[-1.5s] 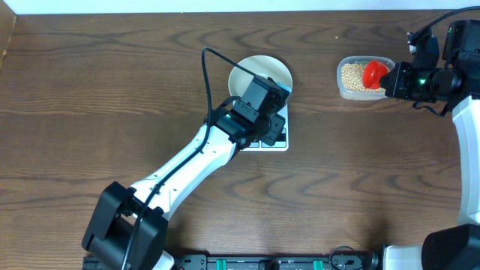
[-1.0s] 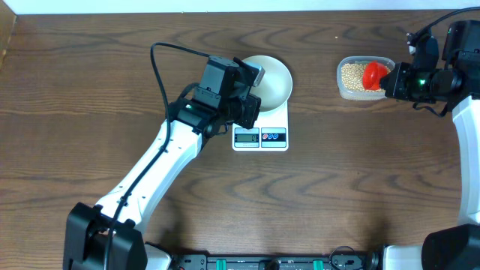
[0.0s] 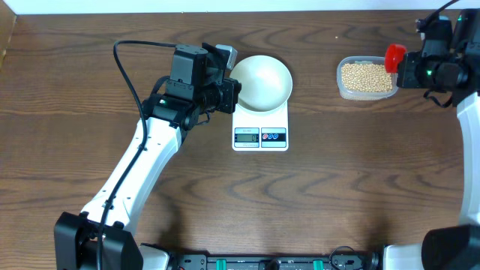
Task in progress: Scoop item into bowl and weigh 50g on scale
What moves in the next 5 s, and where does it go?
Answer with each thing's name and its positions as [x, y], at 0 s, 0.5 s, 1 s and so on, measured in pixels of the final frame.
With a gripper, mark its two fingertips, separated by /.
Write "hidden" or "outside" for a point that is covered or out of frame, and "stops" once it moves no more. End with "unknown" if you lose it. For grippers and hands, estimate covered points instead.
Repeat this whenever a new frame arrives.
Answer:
red plastic scoop: [396, 60] [392, 65] [388, 69] [386, 73] [386, 72] [384, 74] [381, 76] [374, 78] [373, 79] [369, 79] [363, 79]
robot's right gripper: [400, 67]/[400, 67] [390, 76]/[390, 76] [388, 76]/[388, 76] [391, 75]/[391, 75] [392, 74]/[392, 74] [389, 78]/[389, 78] [382, 85]/[382, 85] [371, 88]/[371, 88] [371, 90]/[371, 90] [368, 88]/[368, 88] [366, 89]/[366, 89]

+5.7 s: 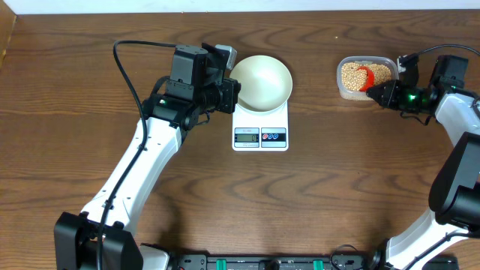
red plastic scoop: [365, 79] [361, 78] [365, 80] [363, 79] [363, 78] [369, 75] [375, 73] [358, 63] [337, 51] [319, 45] [307, 48]
robot's left gripper: [238, 85]/[239, 86] [238, 85]/[239, 86] [238, 85]/[239, 86] [238, 85]/[239, 86] [238, 85]/[239, 86] [238, 85]/[239, 86] [238, 85]/[239, 86] [236, 85]/[237, 85] [233, 96]/[235, 96] [234, 121]/[235, 122] [232, 138]/[233, 139]
robot's right gripper: [369, 91]/[369, 91] [365, 90]/[365, 90] [371, 92]/[371, 92] [368, 92]/[368, 92] [372, 89]/[372, 89] [387, 86]/[387, 86] [390, 85]/[390, 85] [373, 76]/[373, 76] [352, 61]/[352, 61] [339, 56]/[339, 56] [322, 60]/[322, 60]

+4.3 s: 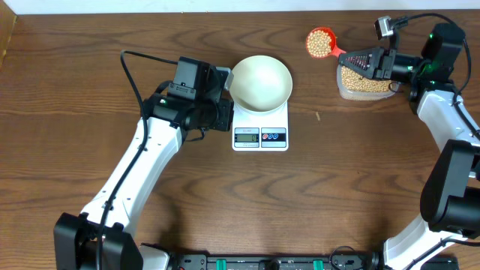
red plastic scoop: [324, 44] [312, 47] [300, 49] [295, 49] [283, 53] [276, 60] [273, 69] [265, 75] [265, 78] [264, 81] hidden
robot's left gripper: [231, 113]/[232, 113] [234, 128]/[235, 129] [229, 149]/[231, 149] [237, 150]/[242, 152] [228, 146]/[252, 155] [221, 143]/[251, 153] stops
robot's right gripper: [339, 58]/[339, 58] [329, 58]/[329, 58] [314, 62]/[314, 62] [312, 61]/[312, 61] [303, 63]/[303, 63] [295, 65]/[295, 65] [288, 77]/[288, 77] [276, 93]/[276, 93] [278, 89]/[278, 89] [271, 90]/[271, 90] [271, 86]/[271, 86]

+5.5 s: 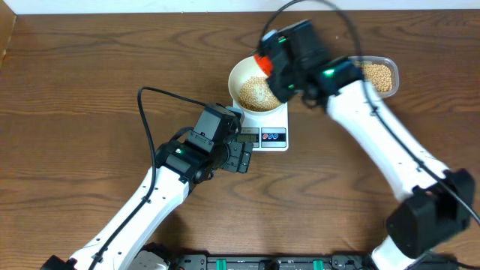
red plastic scoop: [265, 65] [338, 56] [376, 61] [383, 74] hidden [374, 75] [377, 73] [381, 71] [368, 68] [332, 64] [296, 61]
robot's right gripper: [275, 75]/[275, 75] [346, 57]/[346, 57] [382, 71]/[382, 71] [389, 84]/[389, 84] [380, 92]/[380, 92] [372, 89]/[372, 89] [383, 84]/[383, 84] [385, 83]/[385, 83] [386, 82]/[386, 82] [356, 72]/[356, 72] [307, 72]/[307, 72]

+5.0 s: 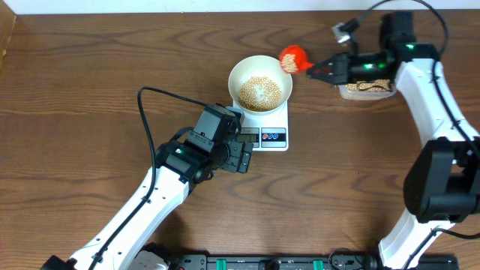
red plastic scoop: [296, 61] [273, 76] [264, 84] [265, 85] [265, 78] [264, 75] [263, 75] [263, 75] [263, 74] [263, 75] [263, 78]
robot's right gripper: [307, 72]/[307, 72] [276, 88]/[276, 88] [274, 92]/[274, 92] [273, 94]/[273, 94] [274, 85]/[274, 85] [275, 85]/[275, 85] [274, 84]/[274, 84] [275, 82]/[275, 82] [274, 83]/[274, 83] [274, 83]/[274, 83] [272, 89]/[272, 89]

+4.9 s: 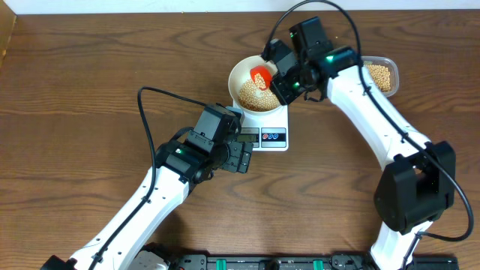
red plastic scoop: [263, 79] [265, 76] [269, 72] [277, 65] [274, 67] [266, 77] [263, 81] [262, 80] [261, 80] [268, 76] [284, 66]
robot's right gripper: [272, 88]/[272, 88] [274, 88]/[274, 88] [284, 79]/[284, 79] [288, 75]/[288, 75] [287, 76]/[287, 76] [276, 86]/[276, 86] [272, 91]/[272, 91] [276, 86]/[276, 86] [276, 87]/[276, 87] [272, 89]/[272, 89] [285, 82]/[285, 82]

